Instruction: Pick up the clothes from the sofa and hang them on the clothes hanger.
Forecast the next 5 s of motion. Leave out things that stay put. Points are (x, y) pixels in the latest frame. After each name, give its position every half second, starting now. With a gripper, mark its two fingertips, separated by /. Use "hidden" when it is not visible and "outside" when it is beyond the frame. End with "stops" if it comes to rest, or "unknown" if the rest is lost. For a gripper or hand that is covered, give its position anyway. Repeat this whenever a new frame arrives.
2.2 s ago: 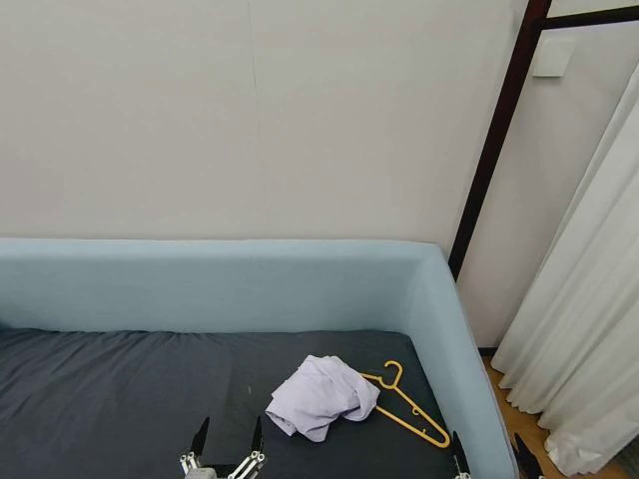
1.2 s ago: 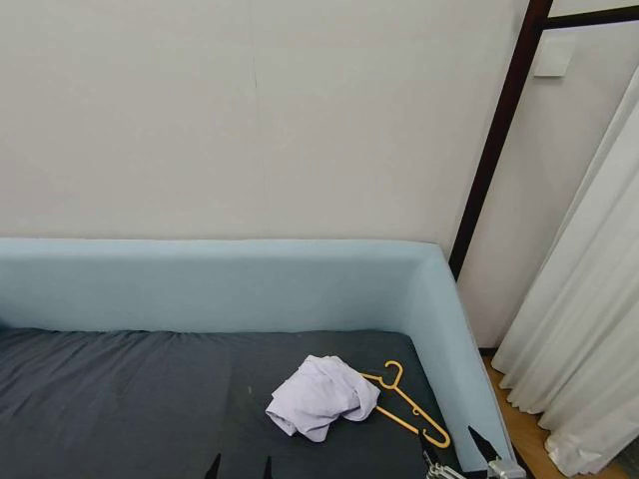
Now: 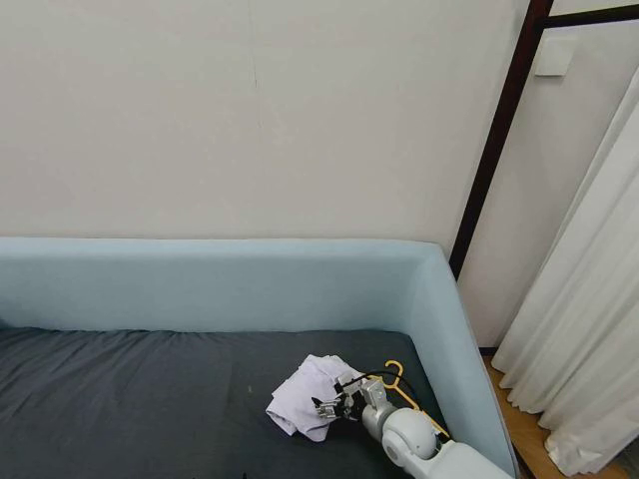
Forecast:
lavender shirt: (321, 395) (321, 395) (321, 395) (316, 386) (310, 360) (303, 323) (297, 292) (320, 326) (342, 386) (346, 395) (346, 395)
robot's left gripper: outside/(242, 477) outside/(235, 475) outside/(233, 472) outside/(232, 472) (190, 476)/(237, 467) (189, 470)/(236, 461) (183, 472)/(230, 462) outside/(235, 473) outside outside/(238, 477) outside/(236, 475)
robot's right gripper: (341, 379)/(315, 396) (329, 397)/(315, 406) (321, 405)/(321, 405) (315, 377)/(315, 377) (309, 274)/(309, 274) (295, 174)/(295, 174) (281, 92)/(281, 92) (380, 258)/(380, 258) (389, 410)/(388, 410) (401, 430)/(380, 433) (390, 379)/(356, 391)

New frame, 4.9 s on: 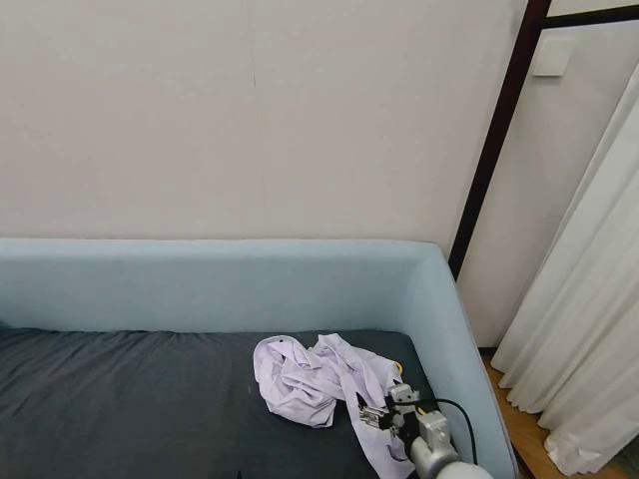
lavender shirt: (346, 395) (346, 395) (346, 395) (346, 395) (344, 393) (339, 389) (342, 382) (345, 379) stops
robot's left gripper: outside/(237, 475) outside/(225, 473) outside/(222, 470) outside/(222, 469) outside/(222, 468) (178, 426)/(214, 412) (211, 365)/(243, 368) (246, 355)/(277, 363) (258, 357)/(288, 364) (253, 366)/(281, 371) (266, 365)/(280, 368)
robot's right gripper: (398, 389)/(364, 398) (338, 350)/(312, 368) (324, 354)/(302, 369) (322, 365)/(313, 371) (320, 362)/(320, 362) (338, 330)/(338, 330) (350, 308)/(350, 308) (349, 301)/(349, 301) (352, 301)/(352, 301) (358, 302)/(358, 302) (358, 305)/(358, 305)

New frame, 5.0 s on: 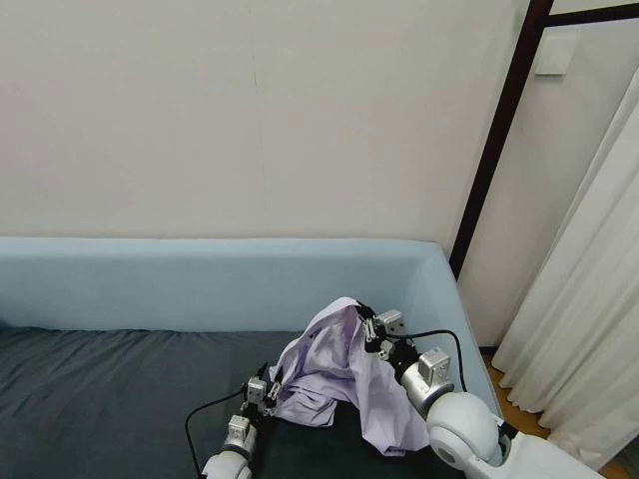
lavender shirt: (349, 380) (350, 383) (334, 337) (317, 290) (301, 243) (269, 265) (267, 311) (273, 362) (280, 414) stops
robot's left gripper: (266, 365)/(280, 368) (271, 372)/(271, 372) (247, 318)/(247, 318) (255, 195)/(255, 195) (215, 152)/(216, 152) (143, 139)/(144, 139) (160, 188)/(160, 188) (192, 273)/(192, 273) (204, 323)/(204, 323) (209, 326)/(209, 326) (217, 329)/(217, 329)
robot's right gripper: (358, 305)/(358, 305) (360, 310)/(360, 310) (369, 283)/(369, 283) (377, 189)/(377, 189) (359, 148)/(359, 148) (333, 143)/(333, 143) (344, 192)/(344, 192) (332, 285)/(332, 285) (321, 320)/(321, 320) (334, 326)/(328, 328) (381, 332)/(360, 340)

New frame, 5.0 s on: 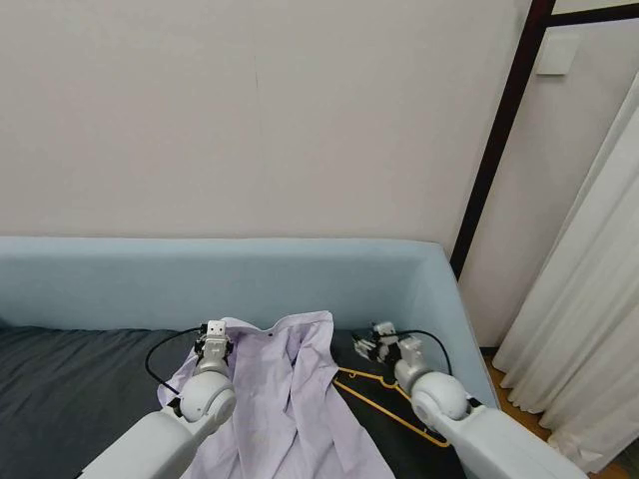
yellow clothes hanger: (387, 399) (387, 399) (387, 399) (387, 397) (386, 396) (388, 367) (381, 342) (335, 361) (303, 361) (297, 343) (282, 335)
robot's left gripper: (217, 329)/(217, 329) (228, 327)/(228, 327) (246, 325)/(246, 325) (246, 322)/(246, 322) (239, 322)/(239, 322) (227, 322)/(228, 322) (222, 318)/(222, 318) (230, 321)/(230, 321) (230, 323)/(230, 323) (242, 326)/(242, 326) (255, 318)/(255, 318)
robot's right gripper: (381, 332)/(360, 340) (426, 382)/(404, 398) (431, 393)/(411, 406) (417, 400)/(410, 405) (411, 402)/(409, 403) (417, 347)/(415, 348) (419, 348)/(417, 349) (379, 366)/(377, 367) (342, 376)/(340, 377) (335, 343)/(334, 345) (310, 335)/(309, 336)

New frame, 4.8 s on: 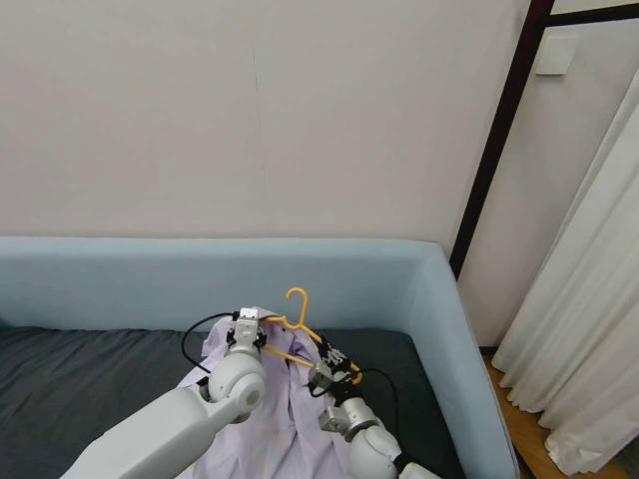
lavender shirt: (278, 413) (276, 412) (274, 408) (277, 404) (276, 403) (276, 403) (277, 403) (277, 403) (276, 403) (272, 399) (268, 395)
yellow clothes hanger: (287, 336) (274, 333) (272, 325) (285, 316) (289, 315) (293, 315) (295, 316) (295, 316) (293, 318) (289, 311) (284, 303)
robot's left gripper: (251, 322)/(251, 322) (256, 320)/(256, 320) (243, 339)/(254, 342) (216, 323)/(251, 338) (206, 265)/(233, 289) (242, 267)/(250, 295) (258, 286)/(260, 314) (267, 302)/(268, 319) (269, 310)/(269, 313) (261, 305)/(262, 307) (254, 294)/(254, 296)
robot's right gripper: (320, 340)/(319, 341) (307, 329)/(306, 330) (304, 322)/(303, 323) (320, 315)/(319, 316) (326, 309)/(324, 311) (333, 314)/(332, 315) (331, 311)/(330, 312) (333, 310)/(332, 311) (329, 309)/(328, 311) (324, 308)/(320, 314) (347, 348)/(325, 369)

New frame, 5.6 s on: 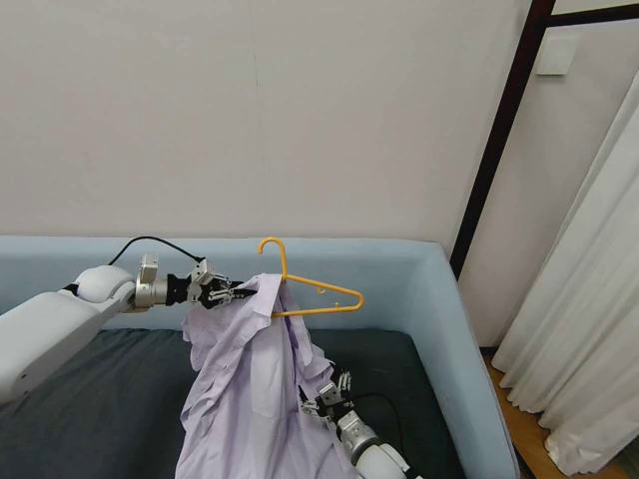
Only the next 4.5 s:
lavender shirt: (264, 389) (263, 388) (262, 387) (260, 385) (271, 381) (274, 372) (286, 351) (303, 306) (317, 263) (329, 255)
yellow clothes hanger: (279, 292) (278, 291) (276, 290) (273, 288) (262, 290) (257, 289) (286, 264) (301, 222) (317, 189) (321, 172)
robot's left gripper: (252, 288)/(253, 291) (251, 287)/(251, 290) (252, 287)/(253, 290) (246, 284)/(247, 287) (233, 286)/(233, 289) (229, 285)/(229, 288) (252, 270)/(252, 272) (258, 215)/(259, 218) (279, 191)/(280, 194) (285, 170)/(286, 173)
robot's right gripper: (330, 365)/(302, 385) (322, 359)/(301, 380) (314, 362)/(304, 371) (308, 363)/(308, 363) (340, 323)/(340, 323) (348, 273)/(348, 273) (329, 251)/(328, 251) (303, 266)/(303, 267) (325, 233)/(325, 233) (349, 243)/(331, 265)

